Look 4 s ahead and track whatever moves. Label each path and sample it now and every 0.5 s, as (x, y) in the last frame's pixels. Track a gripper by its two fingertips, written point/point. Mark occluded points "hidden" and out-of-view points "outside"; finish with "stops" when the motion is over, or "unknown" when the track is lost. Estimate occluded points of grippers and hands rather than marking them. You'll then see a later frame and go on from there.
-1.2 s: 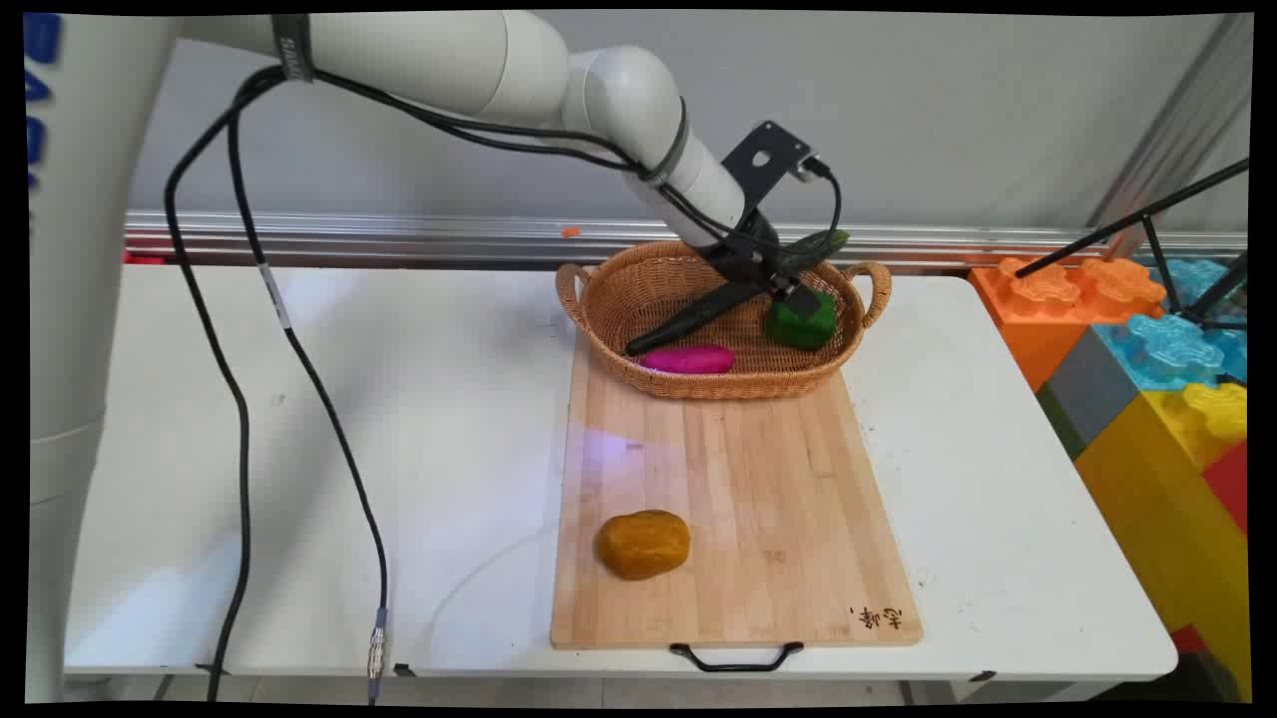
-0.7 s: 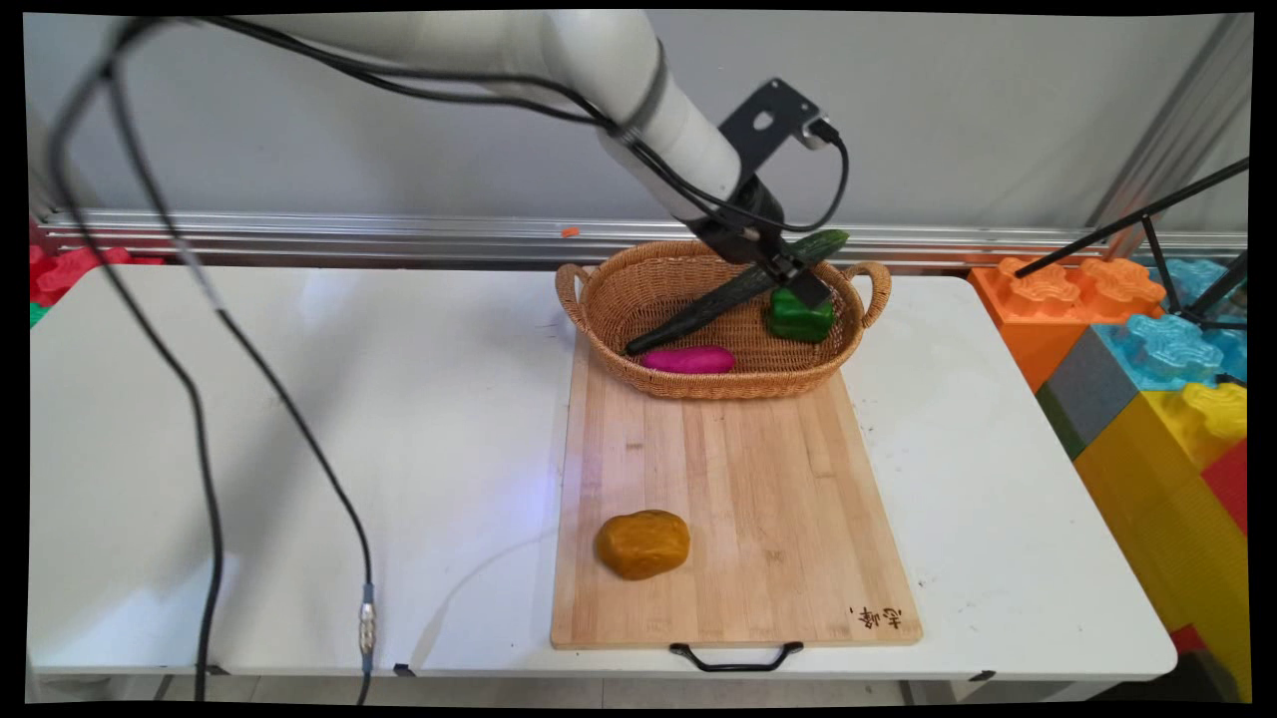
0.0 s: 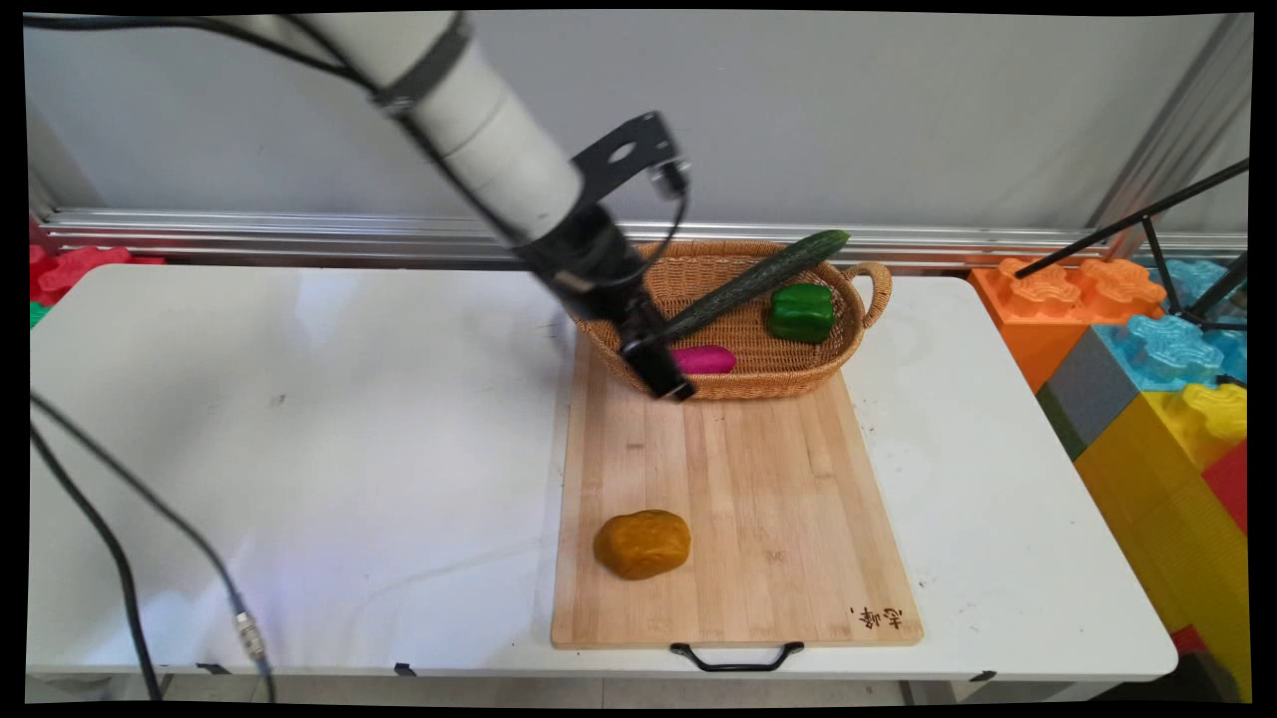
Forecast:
yellow-brown potato: (642, 544) (642, 544) (642, 544) (644, 545) (650, 545) (679, 476) (711, 386) (735, 323) (744, 315)
gripper: (680, 397)/(676, 363) (622, 476)/(621, 435) (615, 538)/(617, 489) (645, 580)/(643, 518) (658, 576)/(650, 520) (688, 504)/(680, 456) (725, 409)/(716, 369) (754, 339)/(743, 307) (764, 329)/(752, 299)

